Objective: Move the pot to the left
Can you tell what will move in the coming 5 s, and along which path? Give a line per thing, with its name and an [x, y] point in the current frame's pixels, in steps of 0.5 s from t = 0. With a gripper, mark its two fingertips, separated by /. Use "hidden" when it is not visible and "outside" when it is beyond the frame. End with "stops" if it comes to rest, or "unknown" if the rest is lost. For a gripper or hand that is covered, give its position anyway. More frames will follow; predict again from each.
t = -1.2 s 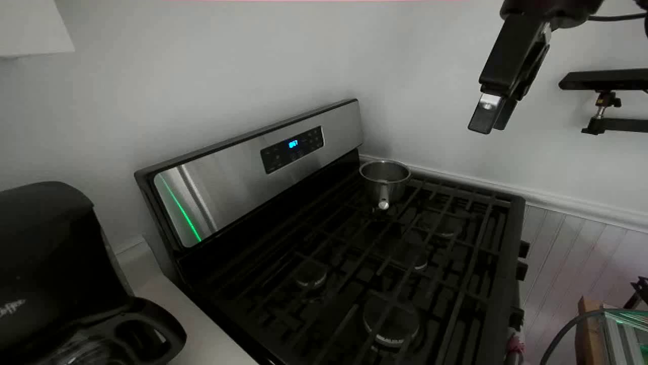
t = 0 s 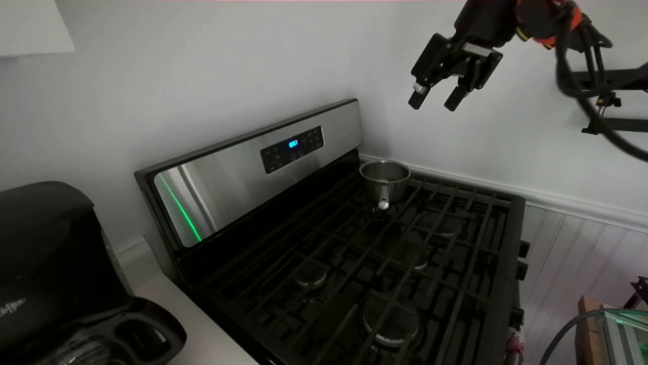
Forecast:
gripper: [448, 108]/[415, 107] [447, 131]/[411, 134] [440, 142]/[405, 145] [437, 146]/[401, 148] [411, 157]/[379, 161] [393, 164]/[364, 169] [387, 169]/[359, 173] [380, 175]/[356, 178] [371, 181]/[361, 182] stops

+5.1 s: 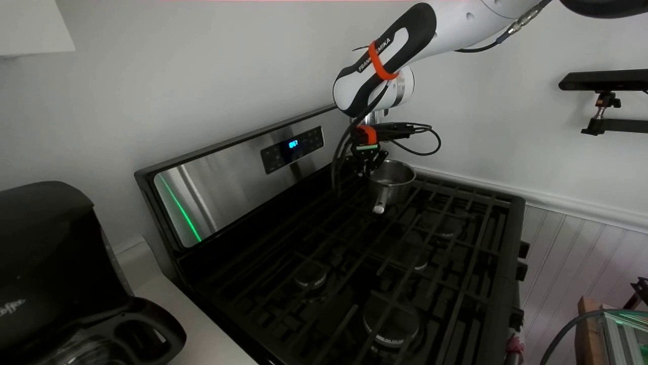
steel saucepan: [390, 184] [392, 189] [395, 195] [398, 202] [394, 208] [389, 212] [385, 215] [381, 218] stops
gripper: [368, 182]/[366, 182] [369, 185]/[367, 186] [369, 194]/[366, 195] [371, 202]/[369, 202] [366, 205]/[363, 206] [362, 212]/[359, 212] [353, 216]/[351, 217] [355, 216]/[350, 217] [366, 211]/[343, 216] [373, 191]/[339, 196] [397, 155]/[362, 161]

